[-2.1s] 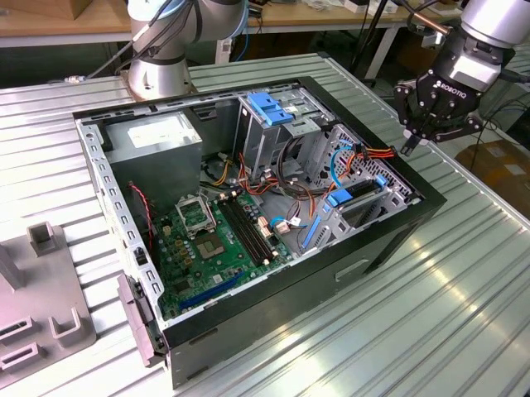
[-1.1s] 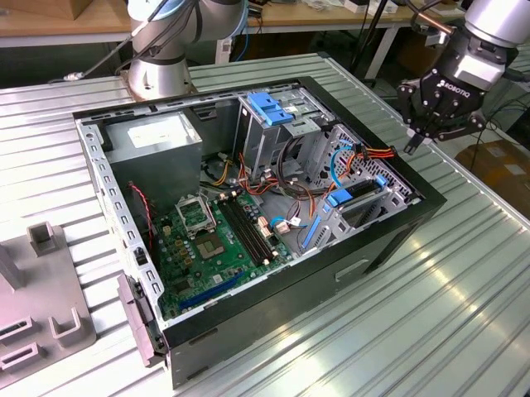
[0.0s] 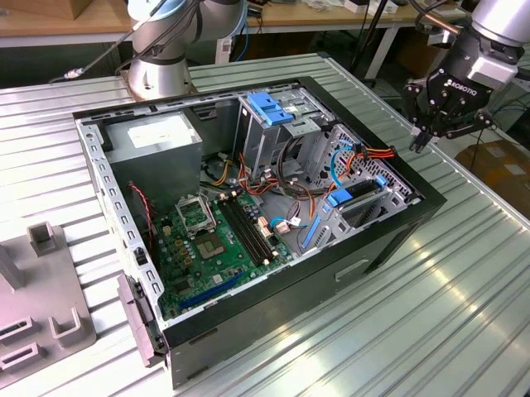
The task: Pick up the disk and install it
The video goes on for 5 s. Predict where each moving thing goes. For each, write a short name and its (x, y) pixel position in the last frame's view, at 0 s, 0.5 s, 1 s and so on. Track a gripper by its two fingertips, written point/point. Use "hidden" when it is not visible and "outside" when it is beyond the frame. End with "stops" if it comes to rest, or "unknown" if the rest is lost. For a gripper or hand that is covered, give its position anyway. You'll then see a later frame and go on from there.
gripper: (415, 145)/(416, 146) (414, 145)/(418, 146) (412, 145)/(416, 147) (406, 144)/(418, 149) (401, 144)/(418, 151) stops

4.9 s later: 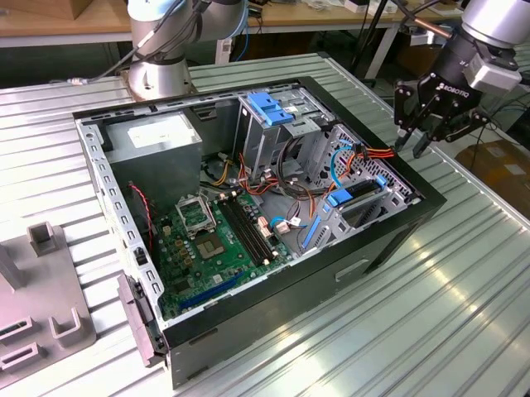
gripper: (399, 146)/(416, 151) (397, 145)/(414, 150) (391, 143)/(408, 148) (389, 146)/(405, 150) (387, 147)/(402, 150) (394, 146)/(398, 147) (395, 145)/(399, 146) (394, 146)/(398, 147) stops

